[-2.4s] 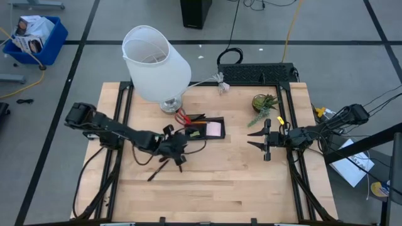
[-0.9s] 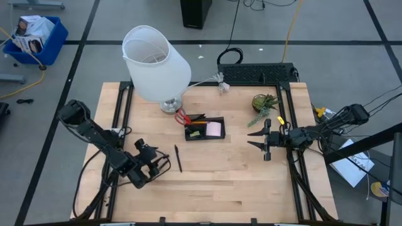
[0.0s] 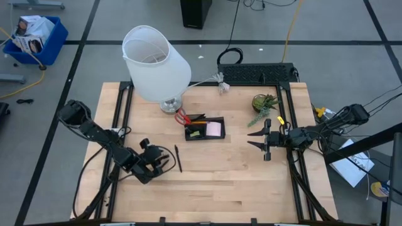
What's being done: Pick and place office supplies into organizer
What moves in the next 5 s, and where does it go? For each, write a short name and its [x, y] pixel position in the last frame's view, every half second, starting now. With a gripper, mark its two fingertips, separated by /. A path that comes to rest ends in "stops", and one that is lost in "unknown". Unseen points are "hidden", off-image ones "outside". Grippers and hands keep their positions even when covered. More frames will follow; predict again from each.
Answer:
black binder clip: [163, 159] [166, 158] [175, 152] [186, 132] [193, 129] stops
robot's left gripper: [164, 152]/[166, 156] [167, 156]/[168, 157] [177, 150]/[177, 151] [187, 133]/[187, 133] [191, 127]/[192, 129] [190, 140]/[191, 142] [182, 159]/[183, 161] [169, 164]/[171, 167] [165, 161]/[168, 166] [167, 161]/[170, 166] [163, 162]/[166, 167]

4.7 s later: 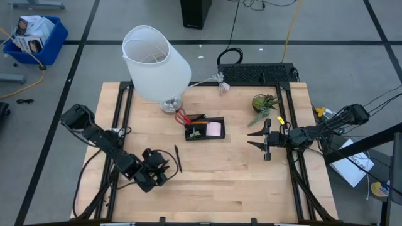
black pen: [158, 170] hidden hidden hidden [165, 165] [167, 156] [170, 130] [182, 116] [191, 111] [194, 116] [194, 119]
robot's left gripper: [166, 162]/[169, 167] [164, 161]/[167, 165] [166, 161]/[169, 165] [169, 163]/[169, 163] [172, 160]/[173, 161] [172, 155]/[173, 155] [171, 124]/[172, 125] [187, 111]/[188, 112] [196, 102]/[197, 104] [202, 110]/[203, 111] [196, 151]/[196, 155]

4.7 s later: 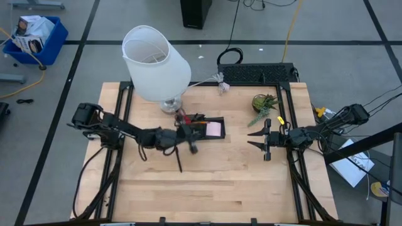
black pen: [178, 158] [178, 158] [178, 158] [178, 158] [178, 158] [178, 158] [178, 158] [176, 160] hidden hidden [183, 151]
robot's left gripper: [203, 125]/[205, 128] [188, 154]/[189, 158] [174, 147]/[180, 153] [172, 140]/[178, 142] [173, 146]/[181, 147] [171, 148]/[179, 149] [171, 149]/[178, 150] [172, 149]/[175, 149] [174, 147]/[176, 148] [177, 149]/[179, 149] [181, 149]/[182, 150]

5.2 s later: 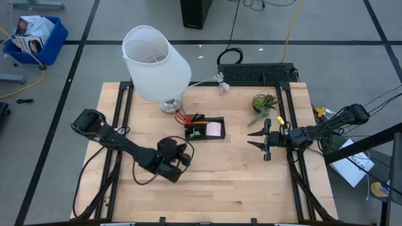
black pen: [183, 151] [192, 123] [196, 108] [198, 107] [201, 112] [203, 116] stops
robot's left gripper: [185, 145]/[186, 145] [194, 121]/[195, 122] [198, 100]/[200, 102] [201, 99]/[203, 100] [205, 107]/[207, 109] [204, 113]/[206, 116] [204, 116]/[206, 118] [207, 145]/[209, 148] [196, 162]/[195, 165] [178, 158]/[178, 161] [169, 155]/[168, 158]
robot's right gripper: [247, 141]/[248, 135] [247, 141]/[248, 135] [247, 141]/[248, 135] [247, 141]/[248, 135] [247, 141]/[248, 135] [247, 141]/[248, 135] [247, 141]/[248, 135] [247, 141]/[248, 135] [248, 140]/[248, 134] [241, 134]/[242, 129] [221, 124]/[226, 118]

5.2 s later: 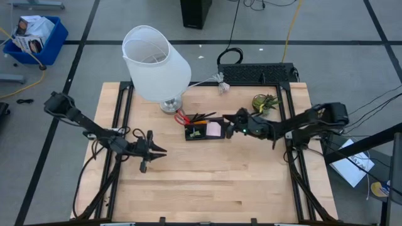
black pen: [204, 117] [204, 117] [202, 118] [199, 118] [197, 120] [195, 121] stops
robot's left gripper: [167, 152]/[166, 155] [165, 152]/[164, 155] [164, 155]/[163, 159] [164, 153]/[163, 156] [164, 153]/[164, 156] [164, 152]/[164, 155] [164, 147]/[164, 150] [164, 145]/[164, 148] [159, 141]/[159, 143] [155, 137]/[155, 140] [155, 137]/[155, 140]
robot's right gripper: [217, 120]/[222, 115] [207, 117]/[212, 113] [207, 114]/[212, 110] [208, 111]/[208, 110] [199, 122]/[199, 120] [197, 122]/[199, 115] [212, 148]/[210, 141] [232, 151]/[231, 144] [246, 147]/[244, 140] [253, 144]/[252, 137] [252, 146]/[251, 139]

